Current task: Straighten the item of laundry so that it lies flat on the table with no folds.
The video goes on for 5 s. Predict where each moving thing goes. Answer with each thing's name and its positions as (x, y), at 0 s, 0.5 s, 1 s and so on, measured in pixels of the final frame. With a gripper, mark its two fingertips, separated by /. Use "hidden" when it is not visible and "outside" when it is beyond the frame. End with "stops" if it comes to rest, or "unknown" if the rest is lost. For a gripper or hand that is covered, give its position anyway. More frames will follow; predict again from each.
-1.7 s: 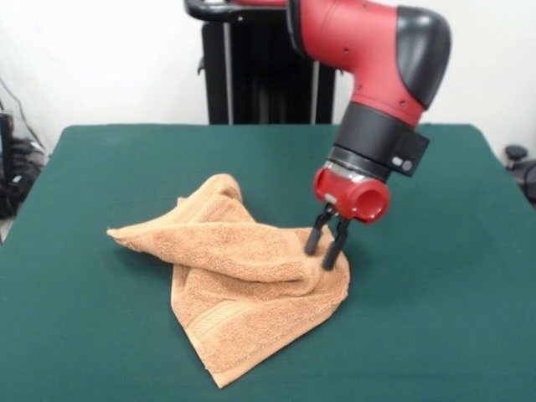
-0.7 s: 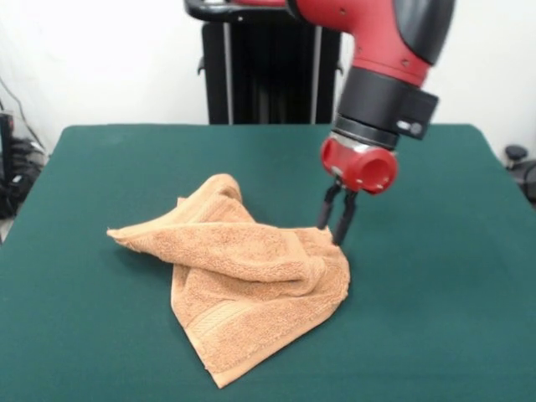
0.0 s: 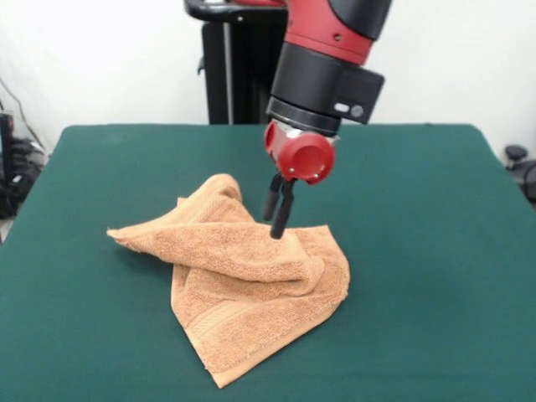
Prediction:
gripper: (250, 235)/(244, 221) (225, 240)/(219, 225) (225, 251)/(218, 234) (226, 256)/(218, 239) (222, 259)/(214, 242) (224, 263)/(215, 246) (225, 260)/(216, 243) (225, 258)/(216, 241) (224, 257)/(214, 240) (223, 256)/(213, 239) (219, 250)/(210, 233)

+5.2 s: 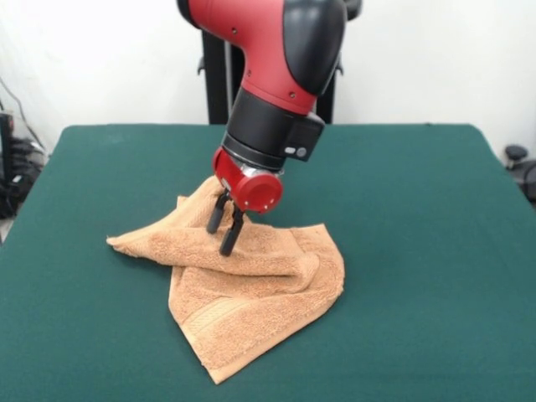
gripper: (219, 249)/(210, 232) (212, 238)/(212, 238) (212, 238)/(211, 236) (212, 245)/(203, 228) (210, 244)/(202, 227) (202, 244)/(194, 227) (199, 239)/(195, 230) (193, 233)/(193, 233) (198, 232)/(198, 232) (199, 227)/(199, 227) (202, 220)/(202, 220)

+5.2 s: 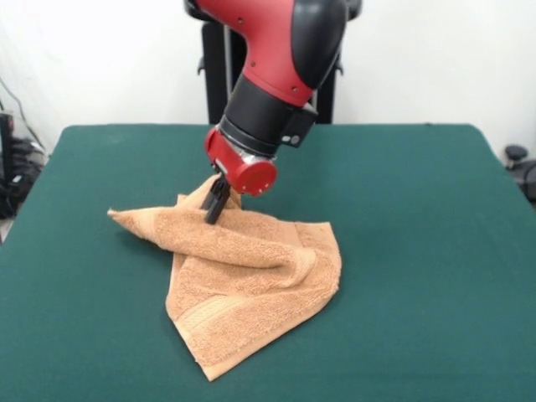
orange towel: (238, 269) (239, 267) (239, 266) (240, 265) (241, 264) (242, 263) (244, 263) (246, 262) (249, 261) stops
gripper: (204, 217)/(204, 217) (212, 209)/(212, 209) (213, 209)/(213, 209) (215, 207)/(215, 207) (218, 205)/(218, 205) (221, 201)/(221, 201) (226, 201)/(226, 201) (230, 198)/(230, 198) (237, 196)/(237, 196) (241, 192)/(241, 192) (243, 187)/(243, 187)

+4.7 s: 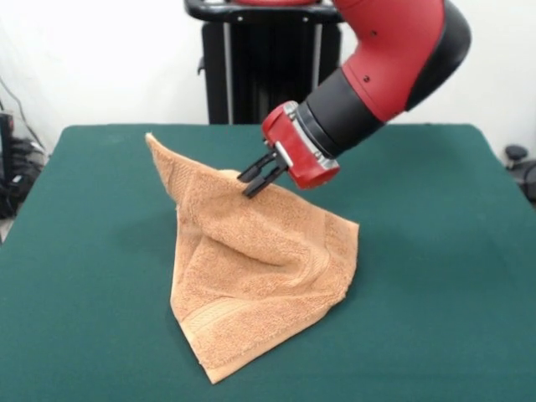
orange towel: (250, 259) (250, 259) (249, 260) (253, 259) (259, 260) (262, 261) (266, 263) (272, 265) (277, 267) (280, 268) (282, 268)
gripper: (241, 189)/(241, 189) (241, 187)/(241, 187) (237, 190)/(237, 190) (241, 187)/(241, 187) (257, 186)/(257, 186) (262, 189)/(262, 189) (270, 194)/(270, 194) (282, 199)/(282, 199) (294, 201)/(294, 201) (304, 199)/(304, 199) (306, 203)/(306, 203)

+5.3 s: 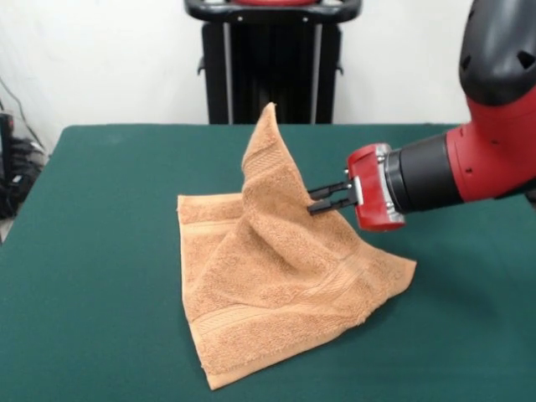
orange towel: (282, 268) (286, 269) (288, 269) (288, 269) (292, 271) (294, 272) (296, 276) (299, 279) (306, 280) (321, 279) (327, 274)
gripper: (306, 204)/(306, 204) (316, 202)/(316, 202) (322, 201)/(322, 201) (322, 201)/(322, 201) (331, 207)/(331, 207) (335, 215)/(335, 215) (342, 222)/(342, 222) (350, 237)/(350, 237) (367, 237)/(367, 237) (401, 225)/(401, 225) (406, 203)/(406, 203)

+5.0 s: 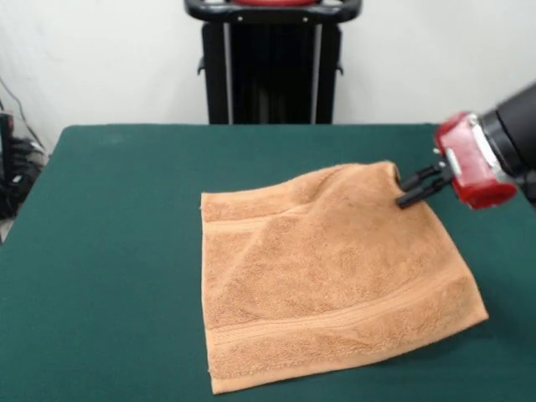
orange towel: (327, 274) (303, 259) (281, 282) (279, 286) stops
gripper: (402, 202)/(402, 202) (320, 167)/(320, 167) (249, 143)/(243, 118) (266, 140)/(257, 115) (199, 121)/(190, 95) outside outside outside outside (5, 82)/(12, 73) (43, 101)/(46, 92)

